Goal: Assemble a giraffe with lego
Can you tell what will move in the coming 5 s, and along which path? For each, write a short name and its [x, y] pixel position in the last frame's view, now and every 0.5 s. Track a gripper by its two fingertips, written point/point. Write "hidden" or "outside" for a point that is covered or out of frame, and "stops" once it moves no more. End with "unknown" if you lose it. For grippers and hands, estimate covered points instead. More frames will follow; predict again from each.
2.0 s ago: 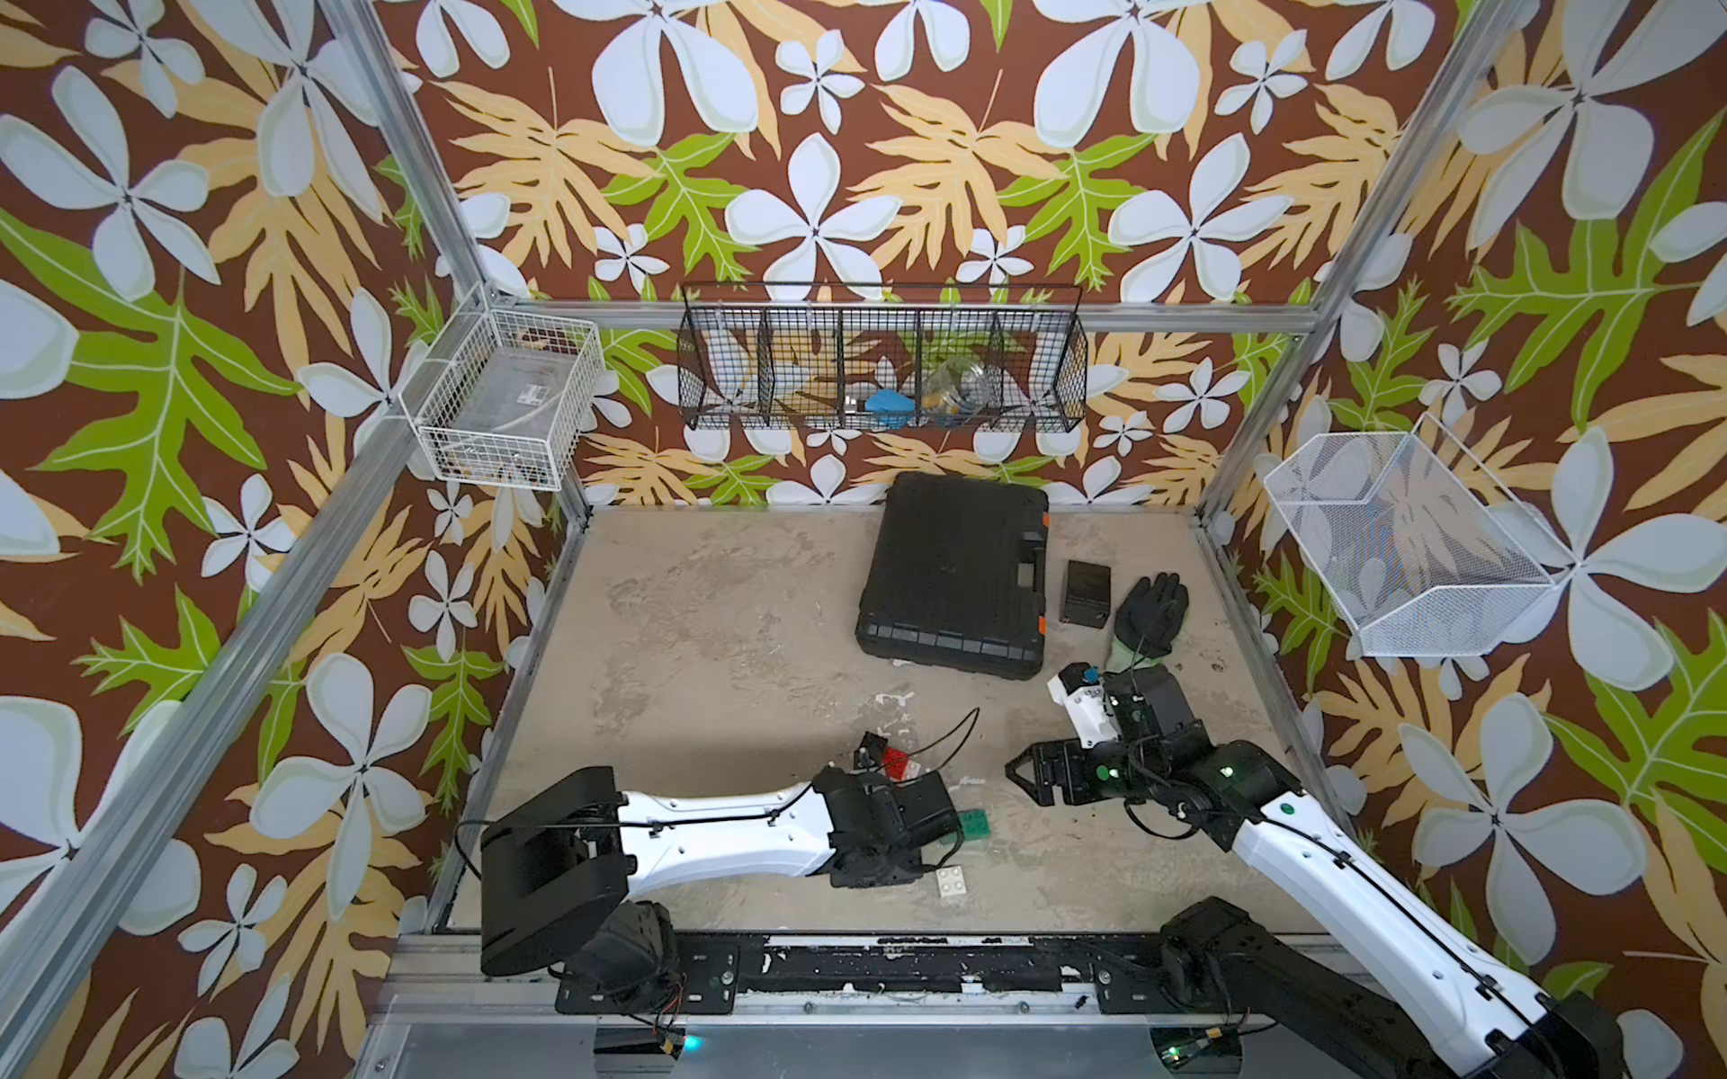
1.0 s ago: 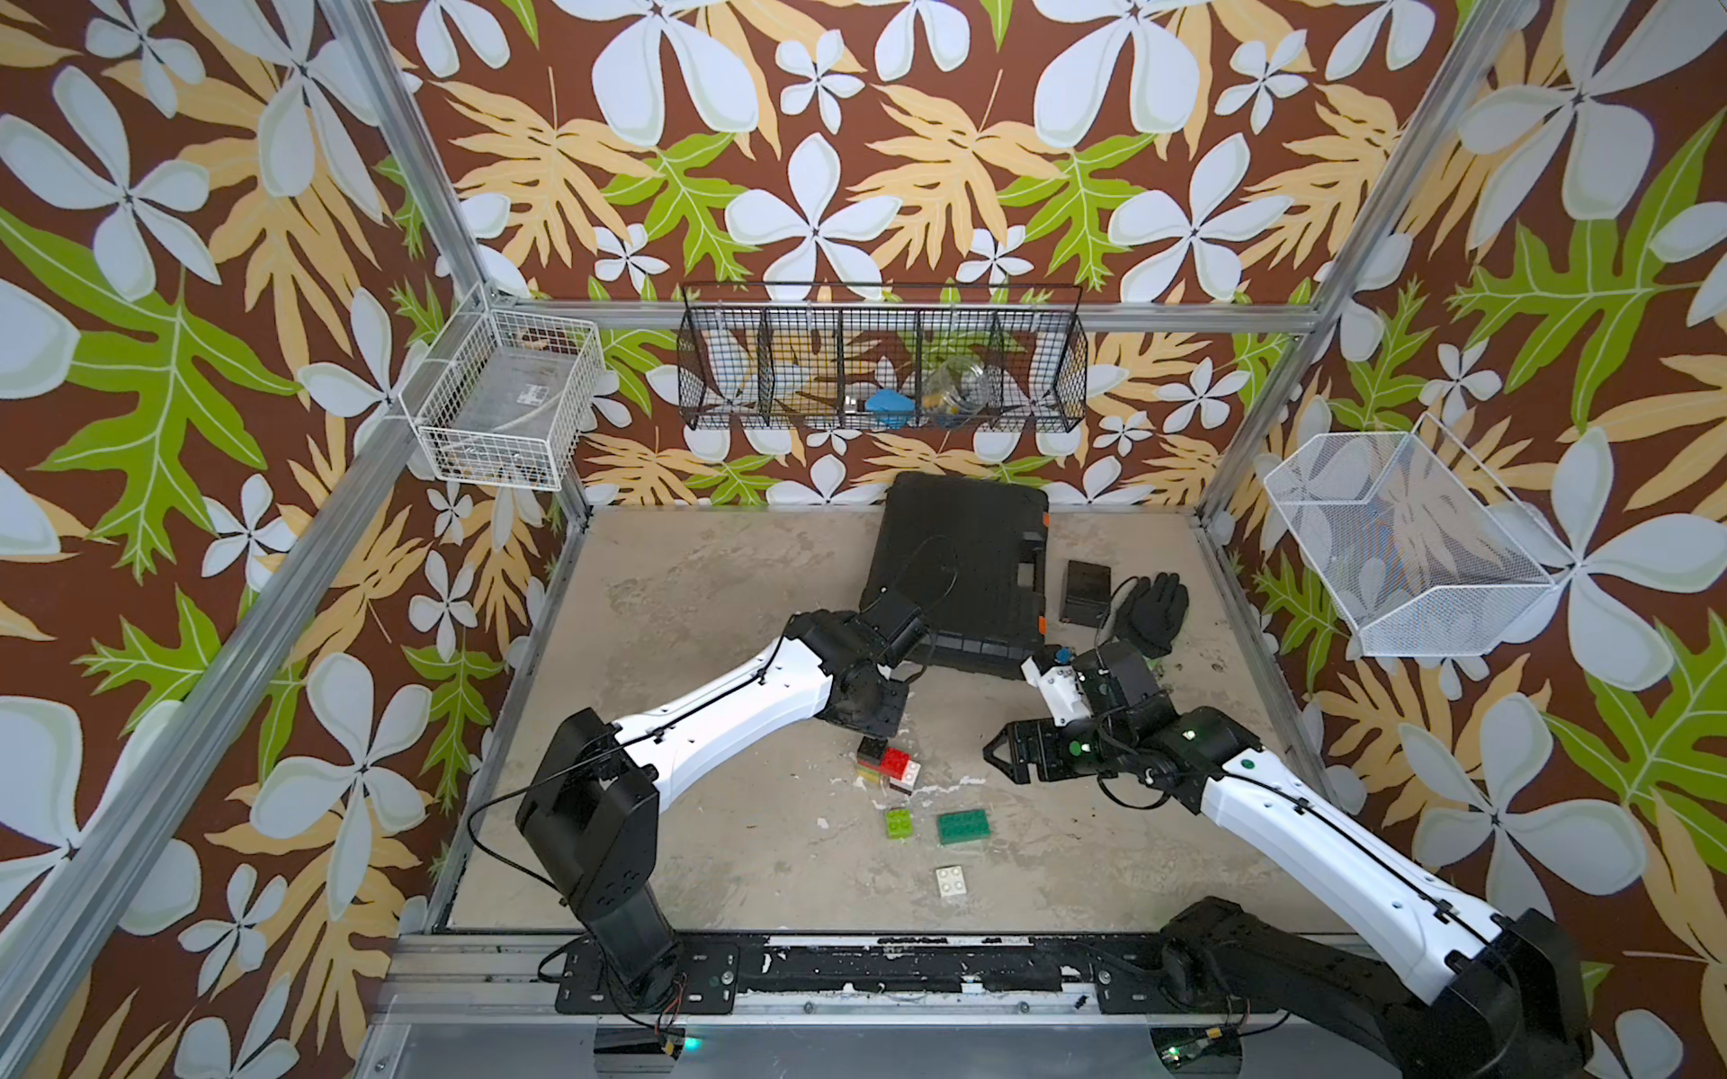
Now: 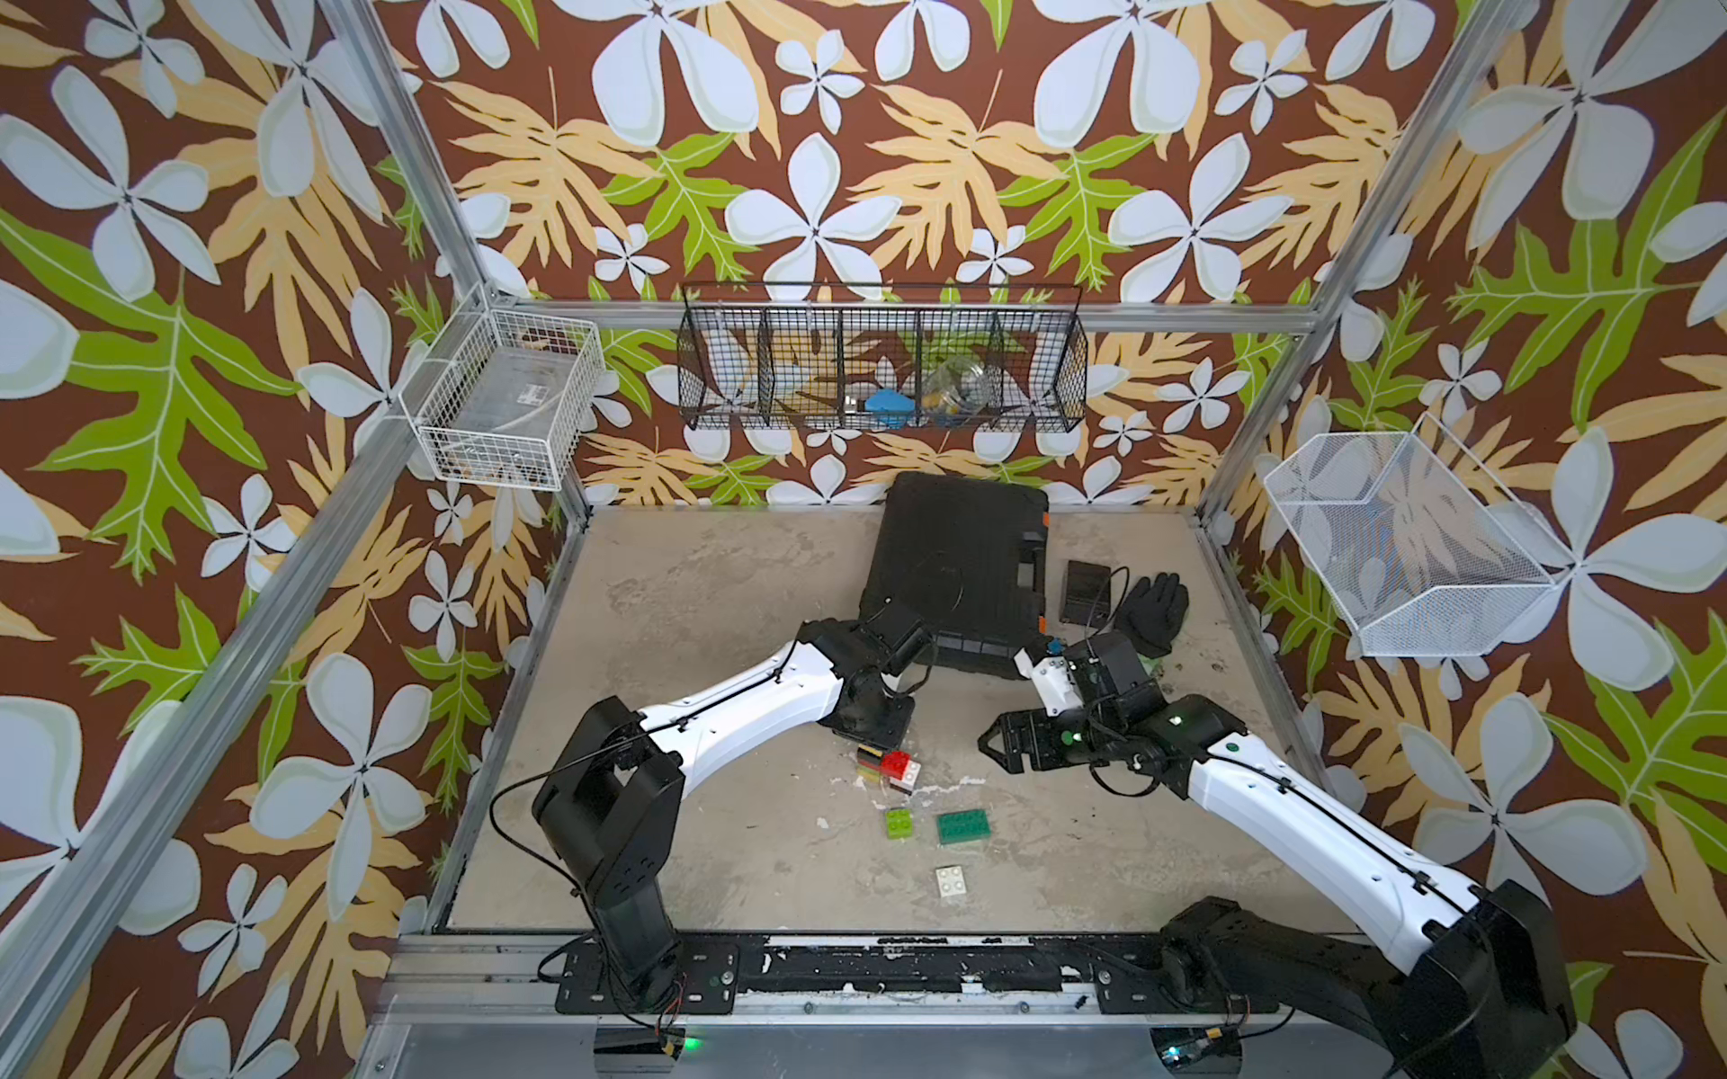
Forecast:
robot's left gripper: [869, 733]/[892, 741] [868, 734]/[891, 743] [865, 736]/[889, 744] [868, 739]/[891, 747] [869, 737]/[892, 746] [863, 742]/[886, 752] [873, 741]/[895, 750] [869, 741]/[891, 750] [860, 752]/[882, 761] [858, 750]/[882, 759] [830, 771]/[856, 782]

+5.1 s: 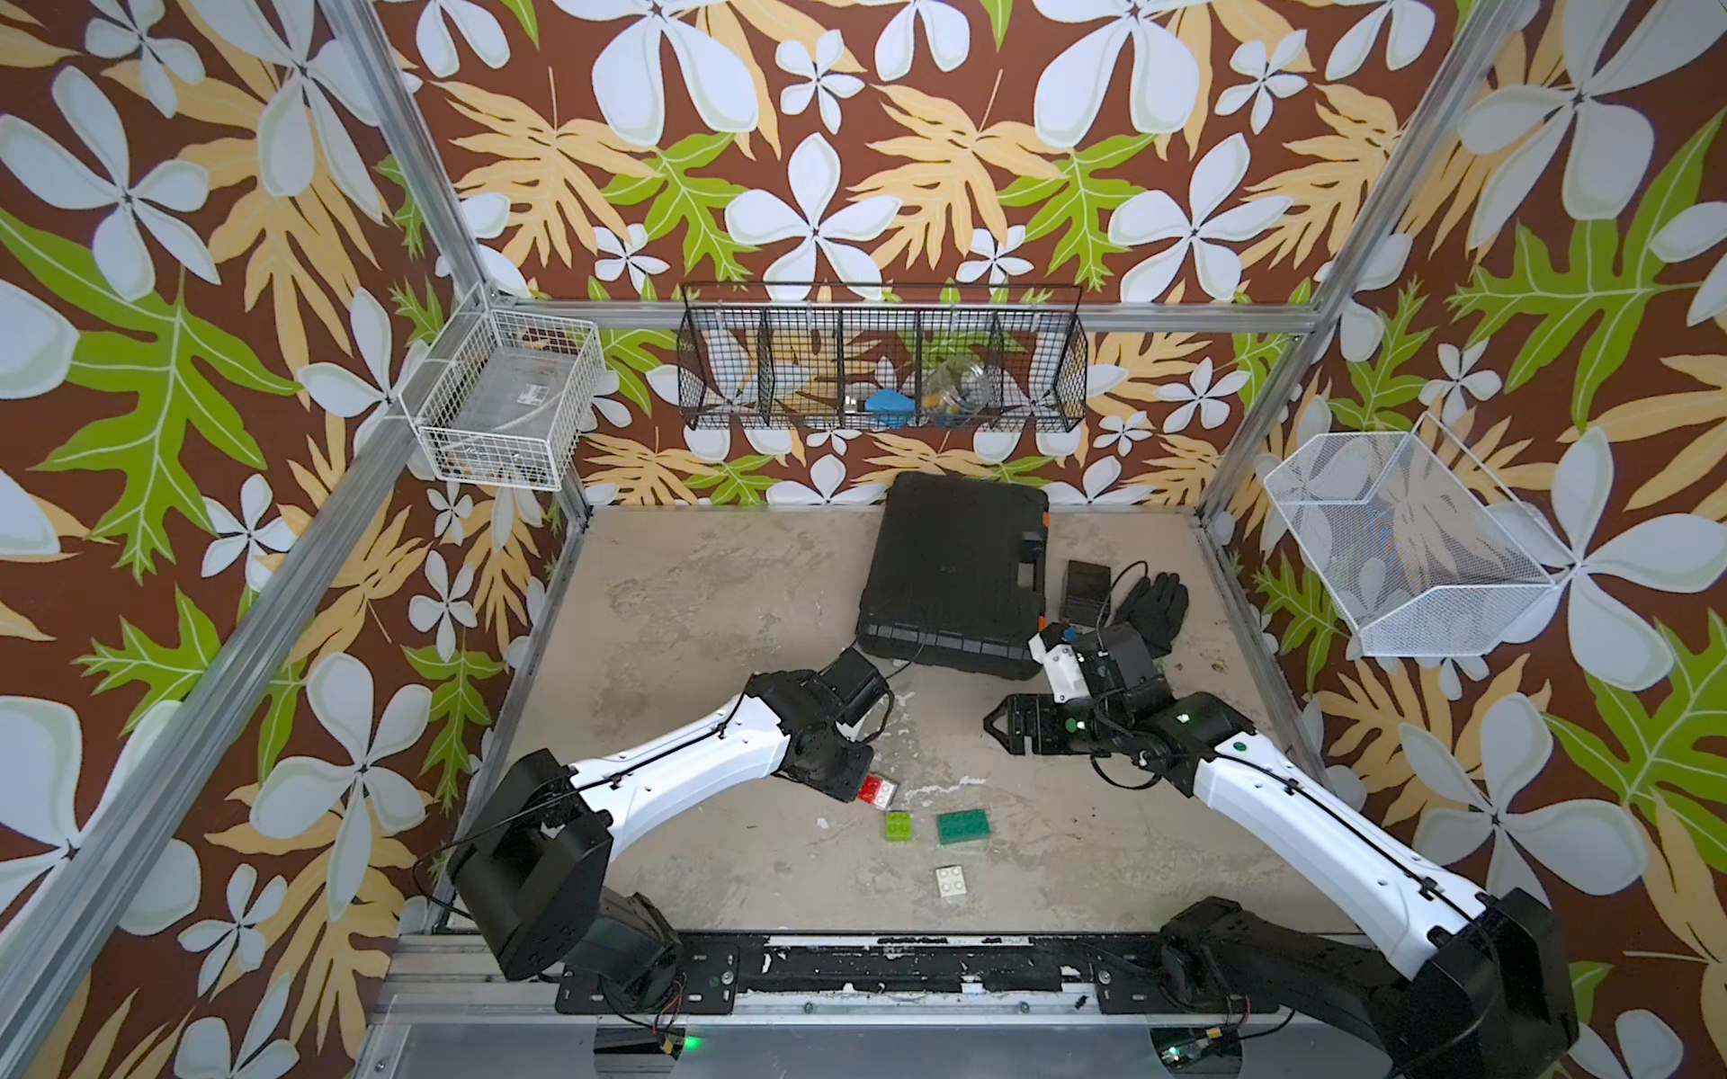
red, white and black lego assembly: [863, 788] [888, 761] [874, 768] [859, 780] stops
robot's left gripper: [829, 773]/[854, 784] [855, 744]/[879, 755] [851, 749]/[875, 760] [825, 773]/[850, 783] [819, 778]/[844, 787] [818, 764]/[854, 775] [832, 714]/[883, 726] [827, 749]/[857, 753] [820, 752]/[850, 756] stops

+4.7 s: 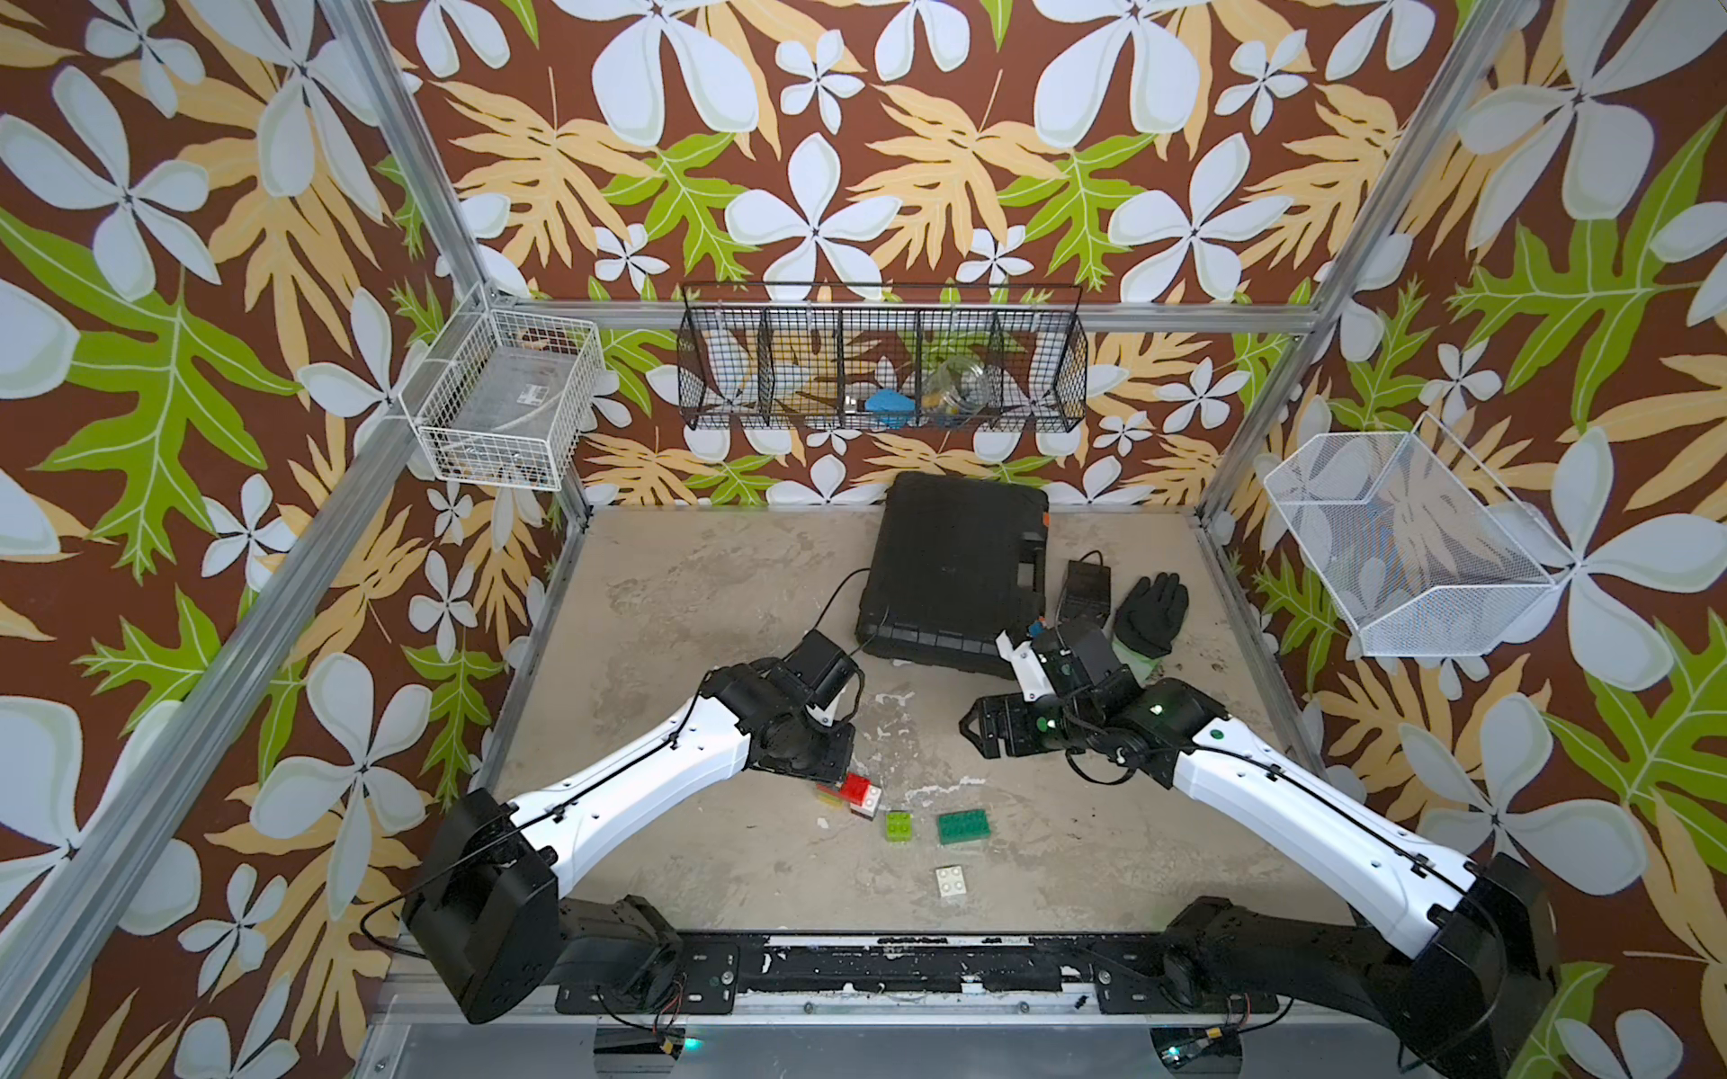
robot's left gripper: [824, 765]/[843, 769] [828, 762]/[844, 764] [837, 759]/[852, 761] [833, 758]/[849, 759] [814, 731]/[847, 734] [778, 730]/[832, 727] [769, 756]/[825, 753] [768, 760]/[823, 759] [758, 765]/[813, 764] [752, 766]/[807, 766] [738, 763]/[788, 758]
robot's right gripper: [961, 727]/[1015, 720] [958, 721]/[1011, 714] [955, 717]/[1008, 710] [955, 717]/[1008, 709] [957, 712]/[1011, 703] [940, 829]/[994, 803] [905, 862]/[968, 841] [924, 893]/[982, 881] [924, 878]/[960, 870] [934, 887]/[951, 882] [860, 781]/[883, 775]

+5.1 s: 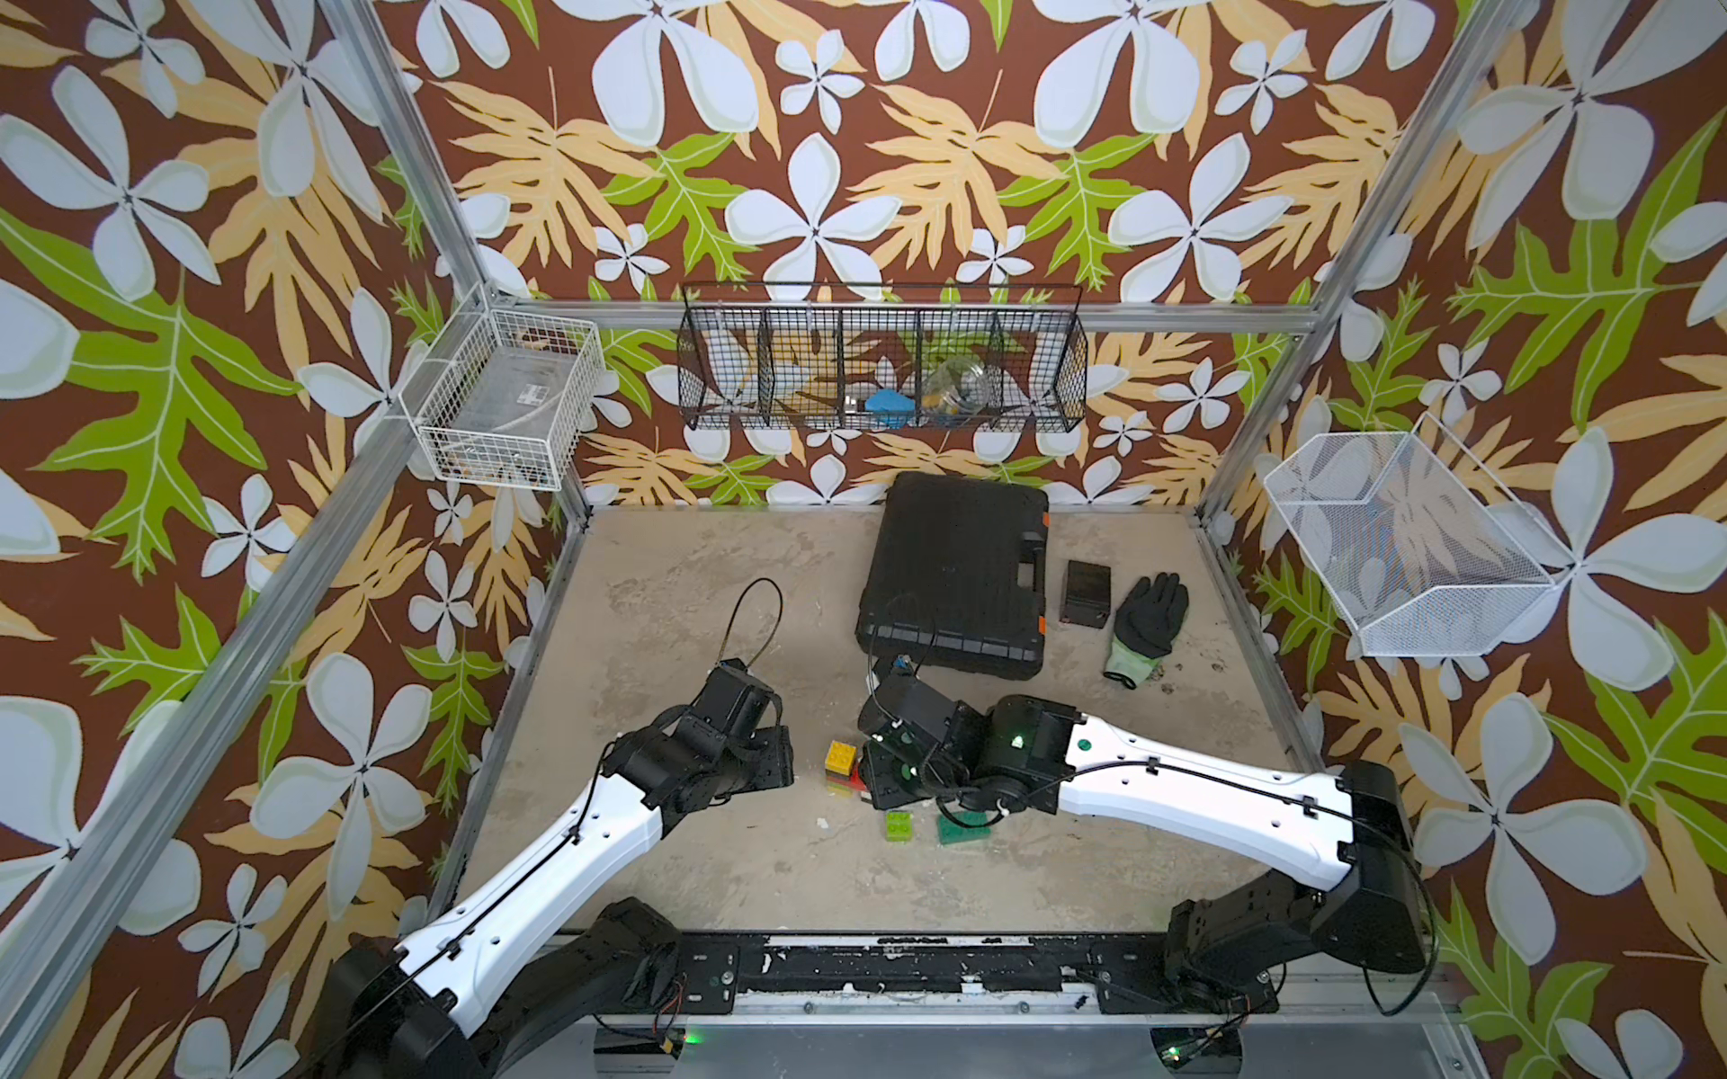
red, white and black lego assembly: [858, 774] [858, 774] [870, 778] [887, 781] [902, 782] stops
yellow lego brick: [839, 758] [839, 758] [851, 761] [869, 767] [886, 771] stops
robot's left gripper: [743, 762]/[791, 755] [766, 781]/[808, 769] [788, 791]/[825, 777] [822, 794]/[857, 781] [842, 800]/[877, 789] [792, 761]/[843, 752] [756, 754]/[813, 747] stops
robot's right gripper: [861, 771]/[885, 766] [893, 752]/[917, 748] [899, 737]/[921, 732] [921, 733]/[944, 729] [912, 743]/[934, 738] [887, 752]/[908, 743] [884, 770]/[904, 761] stops

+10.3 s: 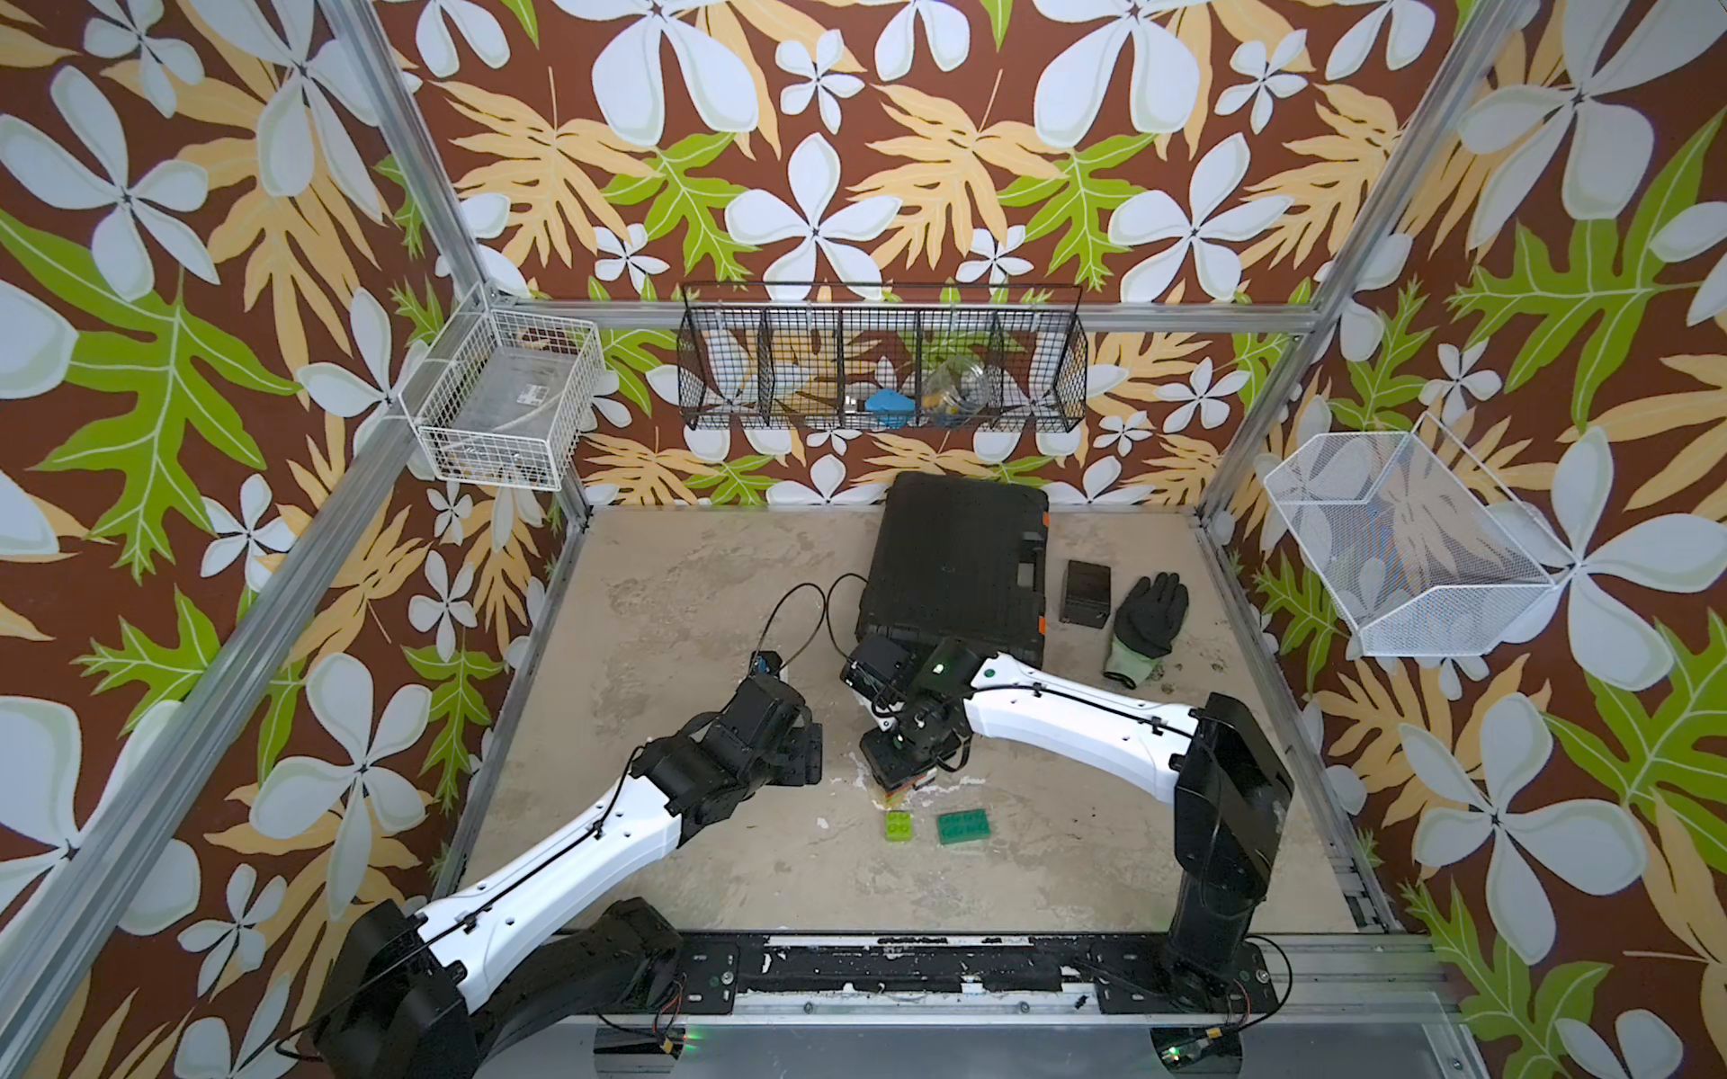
robot's right gripper: [877, 776]/[911, 758] [896, 748]/[957, 731] [942, 820]/[1014, 813] [943, 828]/[1010, 816] [931, 832]/[993, 815] [946, 834]/[995, 820] [942, 830]/[990, 816] [952, 829]/[988, 818] [911, 757]/[957, 741] [865, 760]/[909, 736] [863, 779]/[906, 755]

